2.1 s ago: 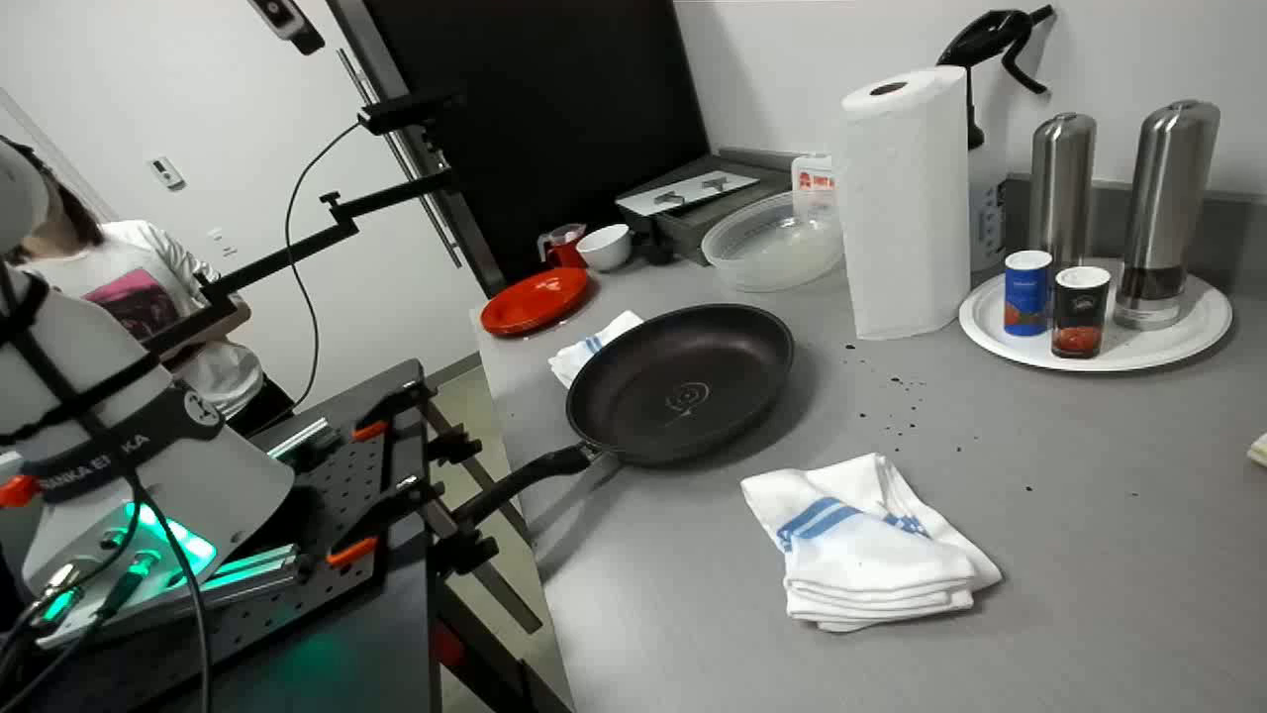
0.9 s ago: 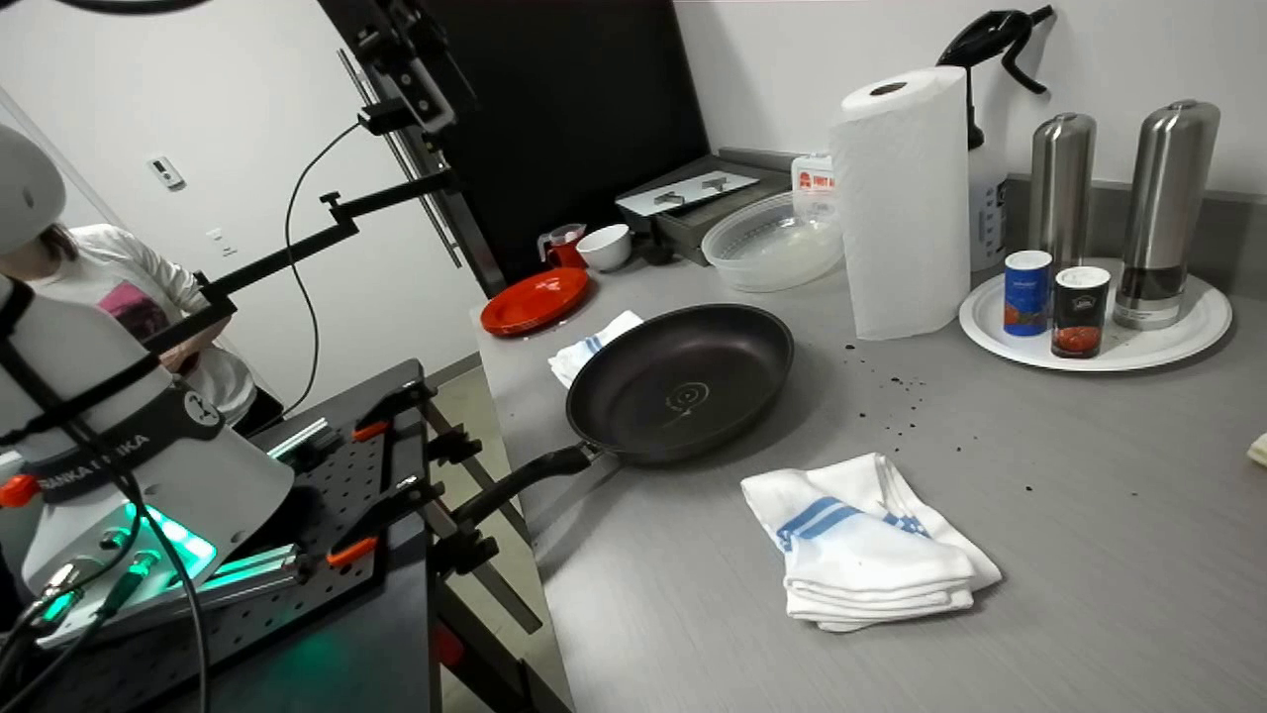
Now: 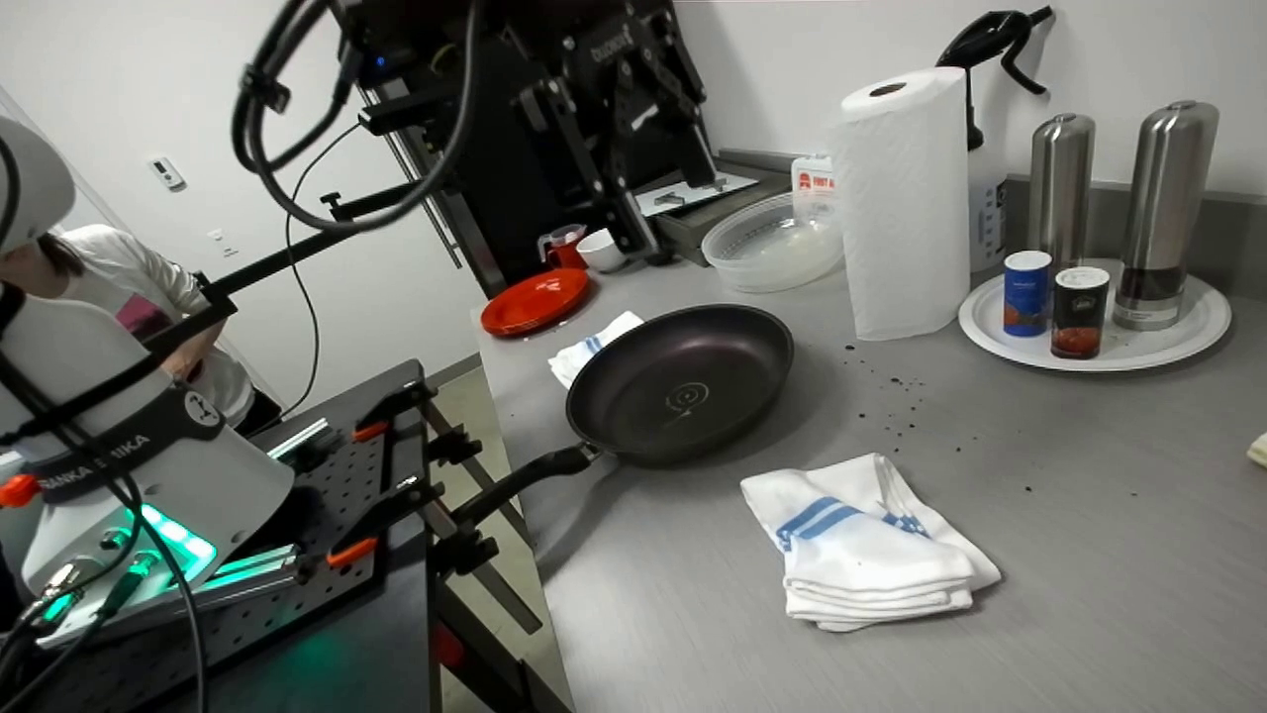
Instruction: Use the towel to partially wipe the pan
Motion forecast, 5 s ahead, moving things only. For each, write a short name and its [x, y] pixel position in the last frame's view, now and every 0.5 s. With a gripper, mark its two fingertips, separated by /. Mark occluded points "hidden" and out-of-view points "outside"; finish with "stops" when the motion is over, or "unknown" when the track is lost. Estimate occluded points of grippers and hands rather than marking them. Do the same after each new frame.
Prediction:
white towel with blue stripes: [869, 543] [869, 543] [869, 543] [869, 543] [869, 543] [876, 541] [883, 539] [890, 535] [897, 515] [899, 408] [893, 348]
gripper: [653, 252]/[709, 188] [737, 358]/[802, 279] [744, 437]/[810, 364] [771, 494]/[833, 425] [767, 557]/[821, 493] [784, 577]/[831, 512] [812, 562]/[838, 522] [827, 549]/[838, 531] [842, 526]/[852, 507] [848, 407]/[854, 388] [854, 359]/[859, 339]

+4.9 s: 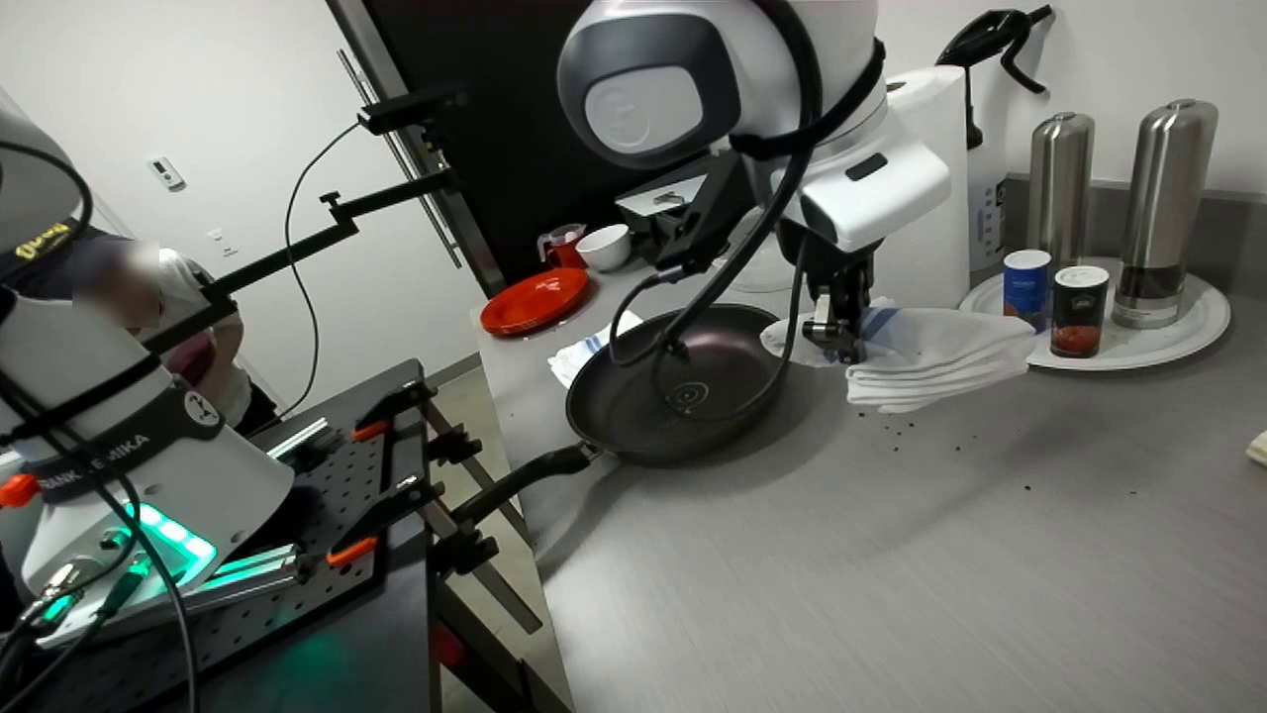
white towel with blue stripes: [907, 355] [806, 305] [706, 255] [629, 230] [598, 253] [625, 281] [670, 327] [705, 367] [725, 382] [733, 392] [734, 393]
gripper: [854, 363]/[860, 343] [822, 303]/[825, 284] [697, 233]/[697, 218] [589, 252]/[586, 242] [566, 277]/[561, 269] [614, 294]/[608, 287] [653, 353]/[648, 345] [698, 391]/[693, 384] [722, 407]/[717, 402] [735, 425]/[730, 421] [733, 427]/[728, 424]

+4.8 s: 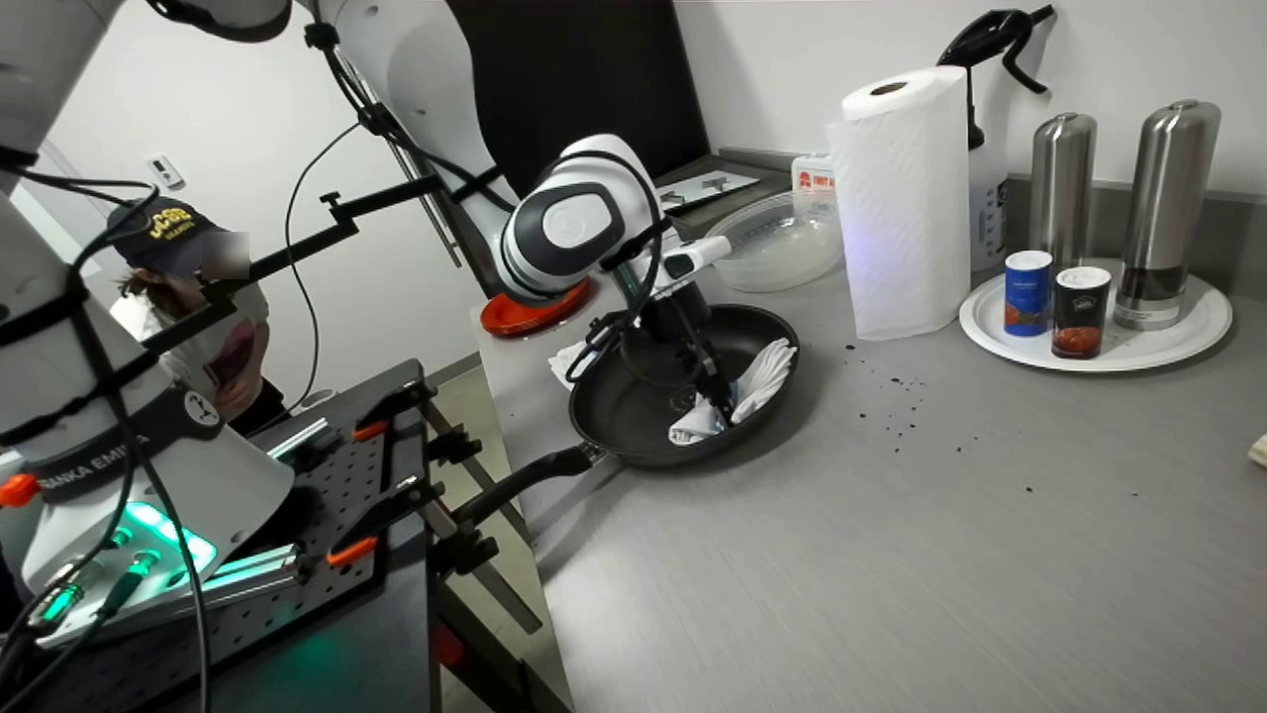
white towel with blue stripes: [734, 394] [733, 390] [705, 369] [677, 358] [657, 354] [656, 344] [684, 311] [751, 259] [794, 281] [817, 424] [834, 483]
gripper: [736, 427]/[731, 423] [729, 421]/[724, 417] [696, 393]/[691, 388] [673, 380]/[669, 375] [637, 370]/[635, 362] [630, 358]/[629, 347] [659, 327]/[656, 315] [712, 286]/[706, 275] [758, 322]/[753, 307] [764, 460]/[763, 438] [793, 499]/[791, 478]

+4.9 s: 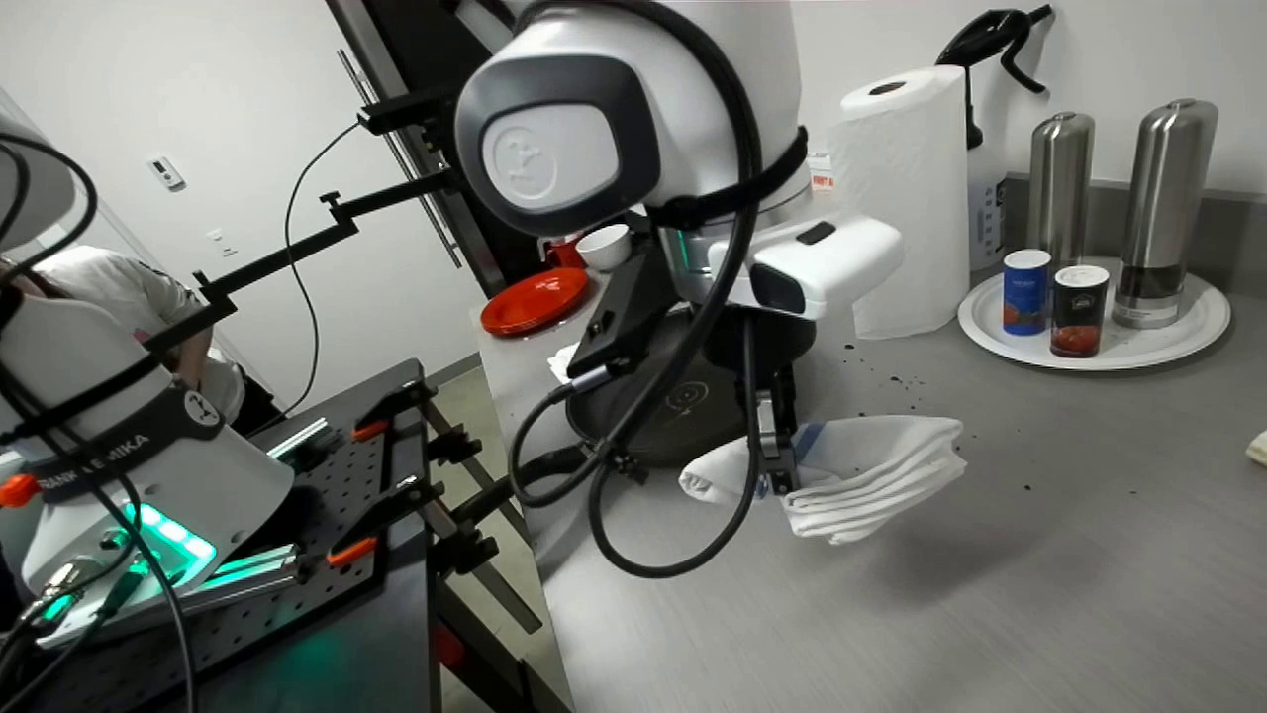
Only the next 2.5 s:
white towel with blue stripes: [835, 473] [832, 509] [833, 506] [838, 499] stops
gripper: [787, 493]/[785, 472] [791, 522]/[790, 502] [797, 530]/[795, 511] [846, 502]/[835, 451] [839, 371]/[818, 310] [674, 258]/[654, 220]

